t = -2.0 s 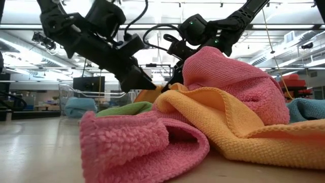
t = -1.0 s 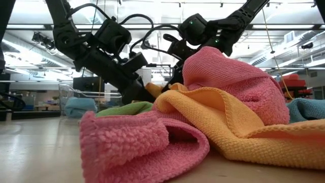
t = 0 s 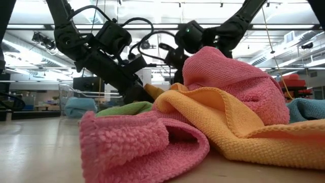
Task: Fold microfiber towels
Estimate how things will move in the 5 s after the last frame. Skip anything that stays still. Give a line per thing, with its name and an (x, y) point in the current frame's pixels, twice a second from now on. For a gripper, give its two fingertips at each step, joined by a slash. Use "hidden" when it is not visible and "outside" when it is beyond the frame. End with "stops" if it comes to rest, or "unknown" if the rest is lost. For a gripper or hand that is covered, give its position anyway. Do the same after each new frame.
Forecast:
robot's left gripper: (152, 100)/(152, 100) (151, 99)/(151, 100) (151, 99)/(151, 99) (151, 99)/(151, 100) (150, 104)/(151, 105) (153, 102)/(155, 107) (157, 92)/(158, 95) (154, 88)/(157, 90) (152, 89)/(154, 92) (151, 92)/(151, 97) (153, 89)/(153, 94)
robot's right gripper: (161, 105)/(160, 104) (171, 117)/(172, 116) (175, 121)/(176, 120) (181, 122)/(181, 121) (180, 122)/(181, 120) (183, 117)/(183, 117) (195, 111)/(196, 110) (197, 119)/(198, 118) (188, 110)/(189, 109) (191, 106)/(192, 106) (183, 98)/(186, 100)

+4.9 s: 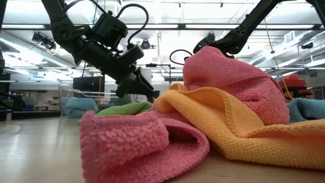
robot's right gripper: (183, 96)/(186, 97) (181, 101)/(184, 104) (182, 111)/(184, 112) (182, 108)/(182, 109) (184, 108)/(185, 109) (186, 111)/(187, 111) (194, 111)/(199, 114) (194, 102)/(198, 104) (168, 93)/(172, 94) (182, 116)/(188, 115) (176, 108)/(181, 108)

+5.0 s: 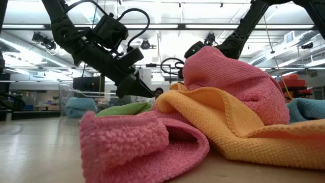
robot's right gripper: (176, 108)/(181, 108) (169, 100)/(174, 100) (175, 119)/(181, 118) (172, 91)/(177, 91) (180, 103)/(185, 103) (188, 100)/(195, 102) (188, 112)/(198, 116) (192, 121)/(198, 122) (197, 118)/(198, 118) (208, 104)/(208, 104) (195, 98)/(195, 98)

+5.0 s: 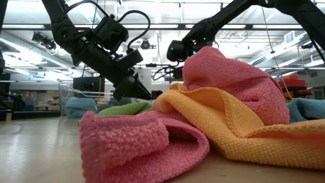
small orange microfiber towel: hidden hidden hidden hidden (162, 103) (158, 102) (154, 100) (152, 101) (152, 102) stops
robot's left gripper: (150, 95)/(150, 98) (150, 96)/(150, 98) (149, 97)/(150, 99) (152, 108)/(152, 109) (155, 115)/(155, 116) (155, 115)/(155, 116) (155, 115)/(155, 115) (154, 116)/(154, 116) (154, 116)/(154, 117) (152, 112)/(152, 113) (143, 104)/(143, 105)
robot's right gripper: (195, 98)/(195, 98) (189, 102)/(189, 102) (178, 99)/(178, 99) (178, 99)/(178, 99) (175, 96)/(175, 96) (167, 95)/(167, 95) (160, 95)/(161, 95) (159, 99)/(159, 99) (162, 109)/(162, 107) (159, 106)/(159, 102) (159, 100)/(160, 97)

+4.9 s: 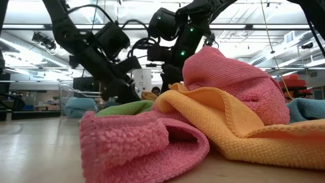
robot's left gripper: (145, 108)/(145, 109) (144, 91)/(144, 91) (142, 94)/(142, 95) (139, 97)/(139, 98) (140, 97)/(139, 97) (139, 97)/(138, 98) (144, 105)/(134, 116) (143, 110)/(134, 119) (147, 115)/(139, 123) (142, 118)/(142, 118) (137, 109)/(137, 109)
robot's right gripper: (160, 101)/(161, 98) (158, 82)/(160, 81) (145, 83)/(149, 85) (141, 96)/(145, 97) (143, 111)/(147, 111) (152, 95)/(156, 96) (158, 93)/(161, 94) (163, 83)/(165, 85) (164, 84)/(166, 87) (166, 88)/(169, 89) (150, 75)/(152, 72)

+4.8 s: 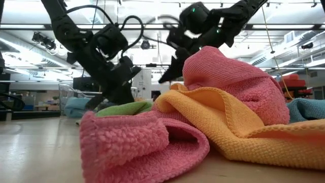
small orange microfiber towel: hidden hidden (148, 101) (149, 101) (149, 101) (150, 101) (150, 100) (150, 97) (151, 95) (136, 82) (120, 70)
robot's left gripper: (137, 110)/(137, 110) (141, 104)/(140, 104) (144, 98)/(144, 98) (143, 97)/(143, 97) (144, 88)/(142, 91) (144, 99)/(139, 108) (147, 105)/(142, 114) (148, 106)/(146, 109) (147, 99)/(147, 99) (137, 76)/(136, 77) (114, 66)/(114, 67)
robot's right gripper: (158, 81)/(160, 80) (147, 87)/(150, 82) (146, 102)/(150, 93) (149, 105)/(151, 99) (152, 105)/(153, 104) (153, 106)/(153, 104) (152, 105)/(152, 104) (151, 105)/(152, 104) (159, 94)/(161, 91) (186, 82)/(187, 79) (187, 84)/(189, 80)

